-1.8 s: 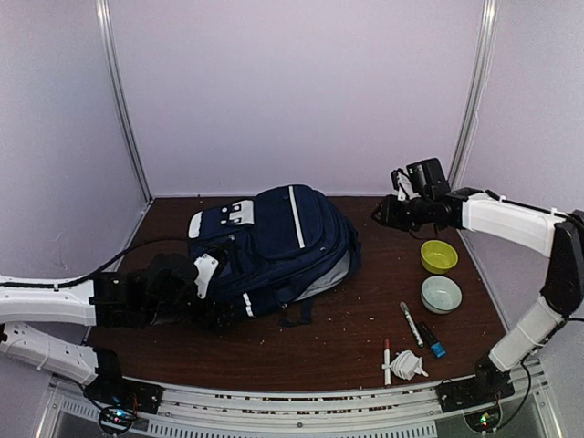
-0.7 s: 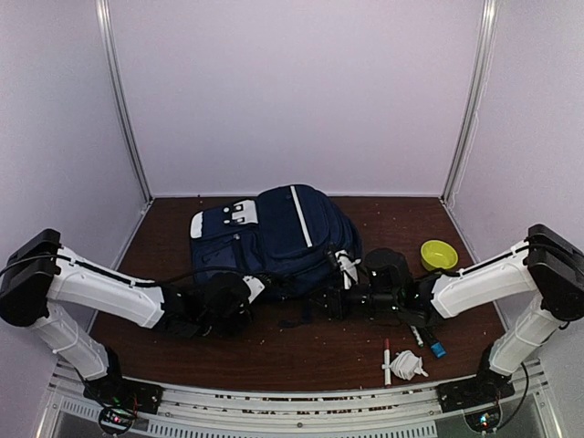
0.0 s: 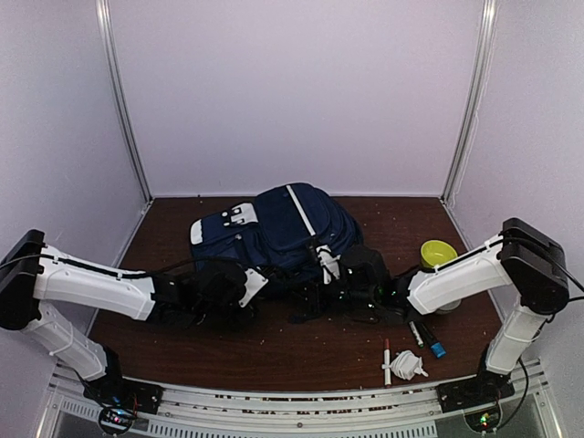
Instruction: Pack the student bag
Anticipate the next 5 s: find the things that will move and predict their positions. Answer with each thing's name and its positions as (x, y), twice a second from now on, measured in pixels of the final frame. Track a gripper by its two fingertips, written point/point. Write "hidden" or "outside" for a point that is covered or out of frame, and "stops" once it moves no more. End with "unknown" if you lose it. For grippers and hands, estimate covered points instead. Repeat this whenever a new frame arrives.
navy blue backpack: (276, 245) (277, 242) (277, 242) (277, 242) (277, 241) (278, 239) (278, 238) (278, 242) (275, 251) stops
left gripper: (258, 310)/(254, 318) (258, 308)/(254, 316) (258, 308)/(254, 316) (257, 307)/(253, 315) (256, 306)/(253, 314) (258, 304)/(254, 313) (259, 302)/(255, 312) (255, 307)/(251, 315) (256, 308)/(253, 316) (287, 310)/(282, 318) (314, 314)/(307, 321)
right gripper: (294, 291)/(300, 305) (301, 291)/(306, 302) (289, 289)/(295, 301) (297, 289)/(302, 300) (305, 291)/(310, 301) (292, 290)/(299, 301) (295, 282)/(302, 293) (329, 267)/(334, 278) (355, 263)/(359, 271) (352, 271)/(355, 277) (350, 270)/(354, 277)

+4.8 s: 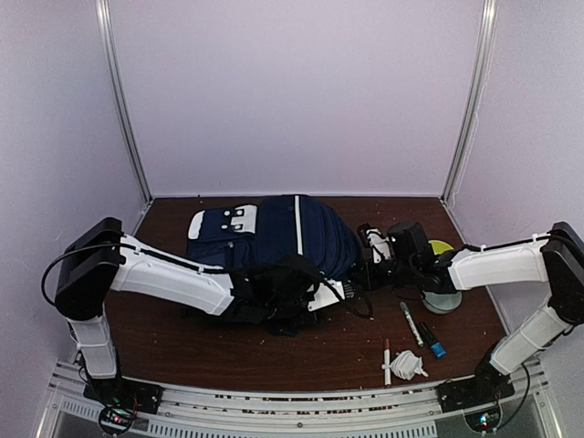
navy blue backpack: (273, 255) (272, 255) (272, 257) (271, 260) (271, 266) (269, 271) (252, 277) stops
left gripper: (316, 318)/(308, 325) (311, 309)/(306, 317) (288, 316)/(283, 322) (268, 324)/(263, 331) (252, 332)/(245, 341) (217, 311)/(213, 318) (198, 270)/(195, 277) (237, 328)/(231, 336) (267, 346)/(260, 354) (250, 339)/(245, 346) (236, 342)/(231, 348)
right gripper: (351, 271)/(355, 277) (349, 269)/(353, 276) (354, 253)/(357, 258) (355, 245)/(358, 250) (354, 256)/(357, 262) (345, 270)/(348, 277) (292, 305)/(298, 310) (274, 315)/(280, 320) (287, 303)/(292, 308) (323, 272)/(326, 277) (321, 260)/(324, 265)

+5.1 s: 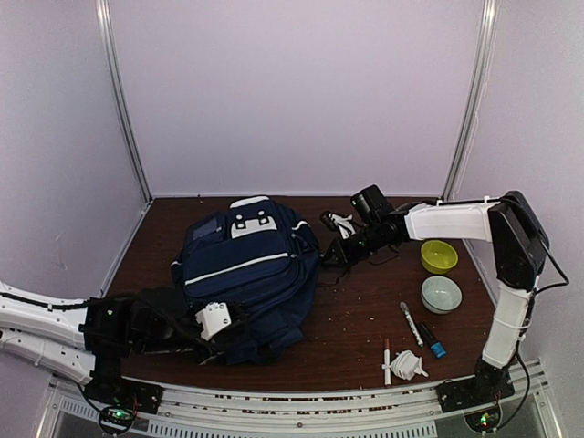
navy blue backpack: (249, 276) (245, 275) (249, 279) (251, 282) (251, 282) (251, 282) (251, 282) (252, 283) (263, 286) (275, 280) (280, 270)
left gripper: (234, 342)/(229, 349) (230, 339)/(225, 346) (258, 324)/(242, 342) (271, 248)/(251, 269) (239, 261)/(222, 280) (220, 278)/(207, 296) (202, 296)/(192, 313) (190, 312)/(184, 327) (215, 321)/(210, 331) (242, 308)/(236, 319) (237, 213)/(220, 234)
right gripper: (320, 259)/(323, 264) (311, 248)/(314, 253) (336, 239)/(342, 244) (316, 253)/(323, 260) (301, 257)/(309, 265) (301, 259)/(308, 266) (301, 261)/(307, 267) (301, 264)/(306, 270) (301, 276)/(305, 281) (316, 246)/(319, 250) (322, 212)/(325, 216)

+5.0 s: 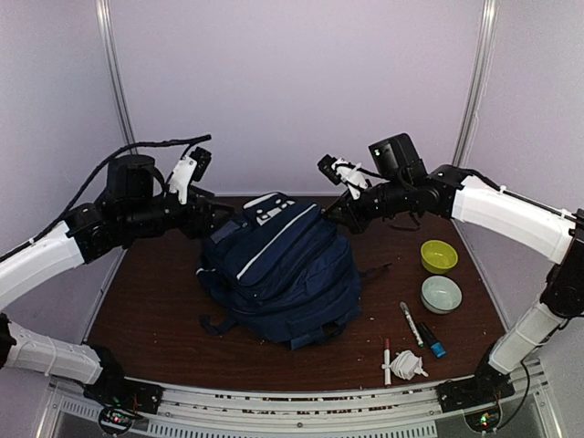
navy blue backpack: (279, 271) (295, 260) (305, 261) (297, 282) (292, 294) (292, 295) (293, 295) (293, 293) (293, 290) (289, 278) (275, 263)
left gripper: (236, 210)/(219, 232) (245, 263)/(237, 278) (281, 234)/(284, 259) (295, 238)/(277, 255) (307, 239)/(280, 245) (326, 235)/(305, 245) (333, 240)/(317, 246) (331, 239)/(318, 243) (323, 231)/(315, 235) (309, 214)/(304, 218) (274, 191)/(269, 196)
right gripper: (322, 213)/(325, 217) (326, 195)/(328, 200) (326, 191)/(328, 195) (323, 221)/(326, 225) (321, 239)/(323, 243) (322, 241)/(324, 246) (327, 244)/(330, 248) (334, 250)/(337, 255) (337, 253)/(339, 258) (324, 277)/(327, 281) (316, 278)/(319, 283)

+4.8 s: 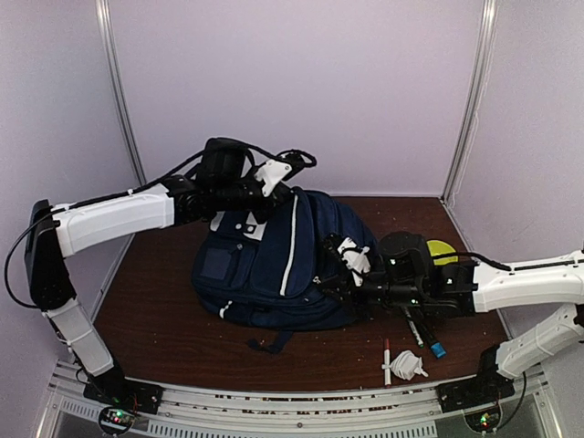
navy blue backpack: (282, 263) (262, 263) (253, 272) (245, 273) (250, 282) (251, 283) stops
left gripper: (288, 193)/(284, 197) (244, 188)/(239, 193) (241, 194)/(236, 200) (239, 196)/(235, 201) (254, 208)/(250, 212) (256, 209)/(252, 214) (256, 210)/(253, 214) (258, 210)/(254, 215) (258, 207)/(248, 220) (257, 222)/(231, 236) (258, 268)/(231, 258)
right gripper: (317, 283)/(319, 287) (315, 269)/(318, 274) (293, 297)/(296, 302) (264, 302)/(268, 310) (290, 284)/(294, 308) (297, 253)/(300, 265) (292, 246)/(295, 254) (291, 247)/(294, 255) (283, 248)/(286, 258) (267, 244)/(270, 258) (262, 234)/(263, 247)

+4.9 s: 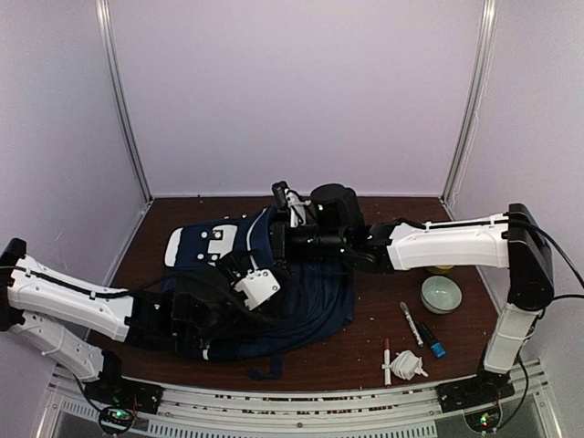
white marker with green tip: (412, 324) (412, 324) (412, 324) (412, 324) (412, 324) (412, 324) (412, 324) (404, 326) (376, 260) hidden hidden
left gripper: (257, 267)/(230, 255) (265, 272)/(237, 274) (255, 263)/(247, 265) (251, 254)/(246, 256) (241, 249)/(236, 251) (239, 248)/(234, 251) (237, 249)/(232, 252) (237, 249)/(232, 252) (235, 244)/(230, 247) stops
right gripper: (262, 234)/(263, 247) (264, 234)/(265, 247) (262, 232)/(263, 246) (286, 226)/(290, 234) (363, 304)/(374, 314) (397, 318)/(410, 318) (400, 318)/(411, 316) (394, 316)/(402, 313) (371, 243)/(375, 245) (330, 223)/(334, 228) (283, 235)/(286, 241)

